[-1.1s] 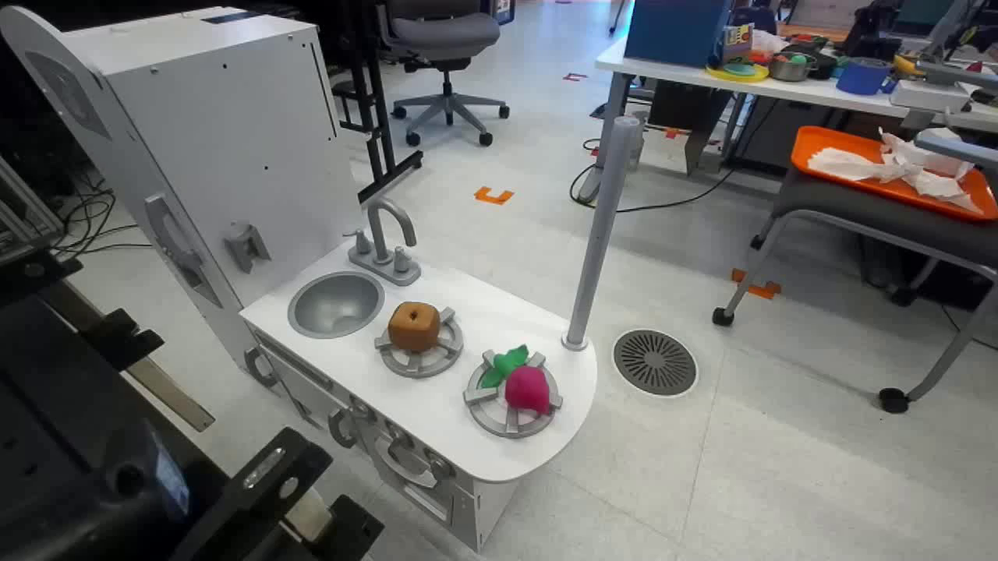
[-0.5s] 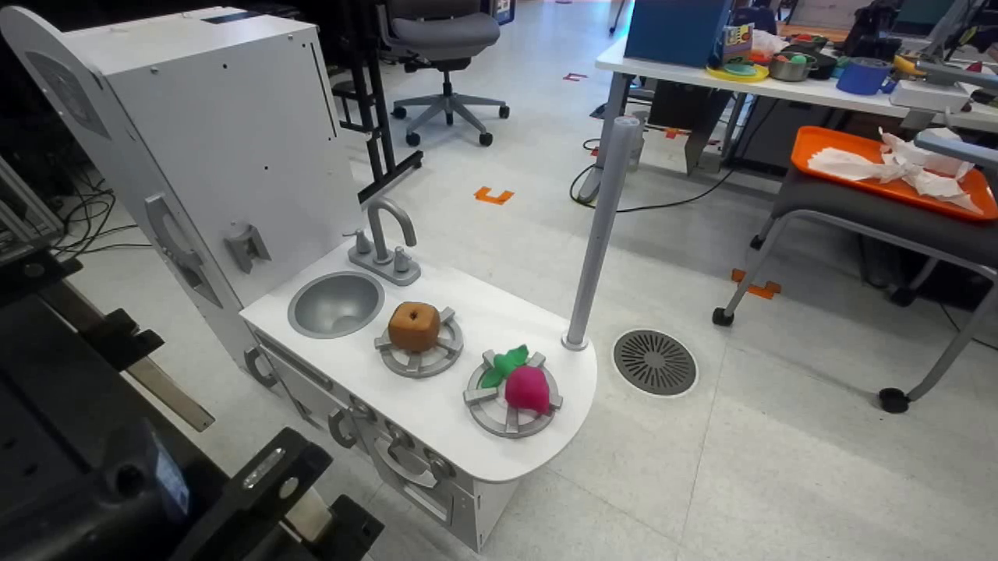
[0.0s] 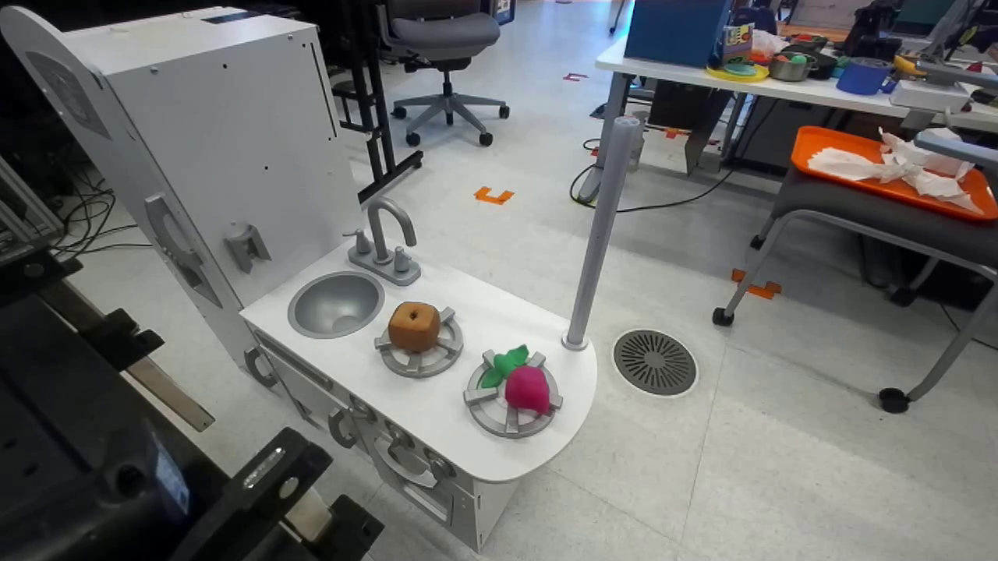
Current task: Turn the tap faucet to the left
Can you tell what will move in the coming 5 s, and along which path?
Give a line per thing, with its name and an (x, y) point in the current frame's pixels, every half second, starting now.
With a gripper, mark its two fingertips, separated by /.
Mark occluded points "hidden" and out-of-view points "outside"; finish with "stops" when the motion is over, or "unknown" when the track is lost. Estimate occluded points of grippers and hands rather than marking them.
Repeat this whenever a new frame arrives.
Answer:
gripper: outside (296, 81)/(237, 99) (428, 234)/(379, 232) (445, 248)/(398, 243) (422, 242)/(370, 242) (417, 221)/(365, 229) (417, 224)/(365, 235) (414, 229)/(363, 242) (402, 246)/(350, 258) (389, 251)/(336, 262) (362, 258)/(306, 264)

